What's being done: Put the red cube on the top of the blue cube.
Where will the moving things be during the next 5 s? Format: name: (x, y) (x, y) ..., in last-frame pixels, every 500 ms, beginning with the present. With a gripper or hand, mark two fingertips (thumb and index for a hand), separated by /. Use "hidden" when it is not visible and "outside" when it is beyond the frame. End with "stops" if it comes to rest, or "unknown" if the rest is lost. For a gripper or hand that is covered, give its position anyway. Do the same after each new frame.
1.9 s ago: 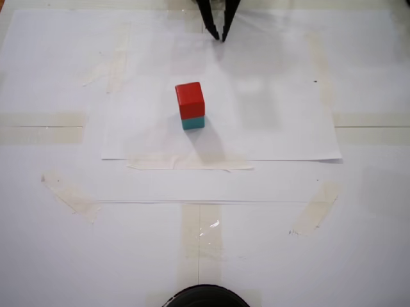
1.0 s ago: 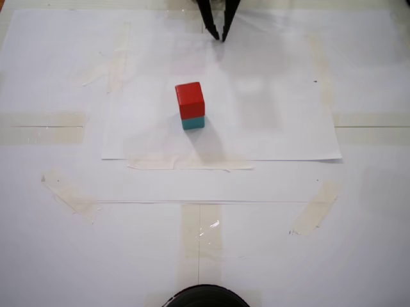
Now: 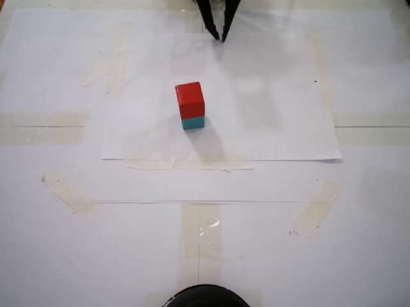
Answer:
red cube: (190, 100) (190, 100) (190, 100) (190, 100) (202, 102) (248, 106) (243, 88) stops
teal blue cube: (192, 113) (192, 113) (192, 113) (192, 113) (192, 113) (186, 111) (157, 98) stops
black robot gripper: (218, 39)/(224, 42) (218, 39)/(224, 42) (218, 39)/(224, 42) (218, 39)/(224, 42) (218, 39)/(224, 42) (218, 39)/(224, 42) (218, 39)/(224, 42) (218, 39)/(224, 42) (219, 40)/(224, 43) (225, 28)/(229, 31) (244, 36)/(248, 39)
human hand: outside outside outside outside (234, 105)/(193, 107) (248, 104)/(206, 120) (267, 98)/(223, 98) outside outside outside outside

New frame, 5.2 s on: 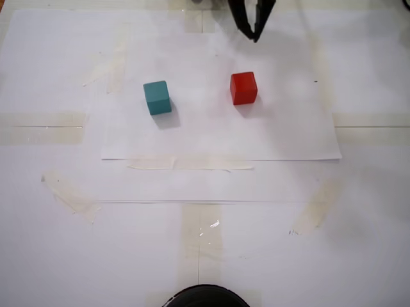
red cube: (243, 88) (243, 88) (243, 88) (243, 88) (243, 88) (243, 88) (243, 88) (247, 88) (252, 85) (248, 72) (223, 57)
black robot gripper: (251, 39)/(256, 42) (263, 60)/(267, 63) (251, 65)/(256, 67) (242, 69)/(257, 69) (217, 75)/(263, 72) (214, 84)/(267, 81) (219, 92)/(265, 88) (229, 94)/(265, 90) (237, 93)/(264, 88) (230, 82)/(260, 76) (205, 68)/(237, 62)

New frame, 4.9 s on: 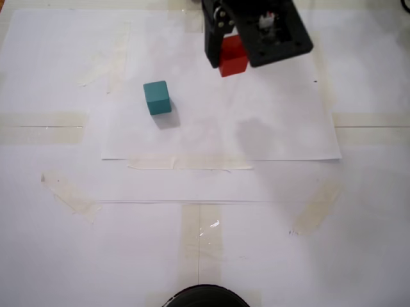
red cube: (233, 56) (186, 64) (162, 73) (155, 81) stops
black robot gripper: (215, 67)/(247, 61) (170, 74)/(201, 69) (146, 82)/(176, 77) (139, 89)/(169, 85) (138, 89)/(168, 85) (137, 90)/(167, 86) (117, 91)/(171, 87) (110, 83)/(179, 80) (117, 42)/(185, 42) (157, 30)/(199, 31) (205, 26)/(215, 29)

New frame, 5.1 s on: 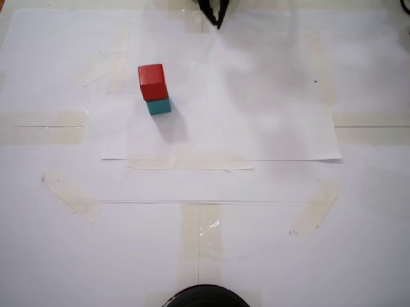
red cube: (152, 82) (152, 82) (152, 82) (160, 83) (197, 89) (182, 109) (176, 113) (176, 113) (171, 111) stops
teal blue cube: (157, 98) (157, 98) (157, 98) (169, 97) (231, 95) (251, 93) (254, 92) stops
black robot gripper: (215, 26)/(218, 29) (213, 35)/(217, 38) (212, 45)/(216, 48) (212, 47)/(215, 50) (209, 47)/(212, 50) (208, 47)/(211, 51) (208, 47)/(211, 51) (208, 47)/(211, 51) (208, 47)/(211, 51) (206, 29)/(210, 33) outside
human hand: outside outside outside (148, 23)/(138, 56) (205, 81)/(193, 97) outside (247, 104)/(236, 88) (189, 97)/(189, 120) (161, 79)/(148, 141) outside outside

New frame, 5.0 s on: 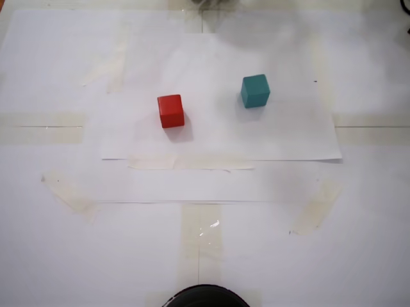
red cube: (171, 111) (171, 111) (171, 111) (171, 111) (171, 111) (171, 111) (171, 111) (172, 111) (185, 82) (197, 52) (231, 32)
black robot gripper: outside (156, 36)/(160, 40) (162, 81)/(172, 81) (144, 94)/(180, 88) (139, 102)/(190, 96) (143, 114)/(192, 109) (143, 118)/(187, 114) (156, 120)/(186, 115) (168, 90)/(199, 86) (180, 60)/(212, 57) (211, 42)/(246, 35)

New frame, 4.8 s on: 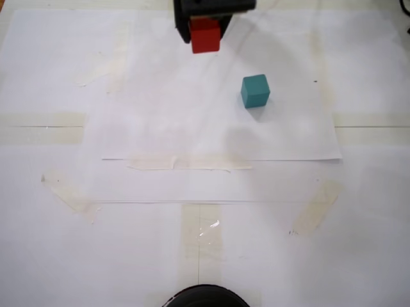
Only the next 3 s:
red cube: (205, 35) (269, 28) (274, 55) (266, 66) (261, 72) (261, 75) (261, 78)
black robot gripper: (187, 42)/(220, 39) (248, 41)/(284, 28) (254, 67)/(286, 54) (247, 77)/(279, 65) (243, 83)/(274, 71) (243, 85)/(274, 74) (243, 88)/(274, 77)

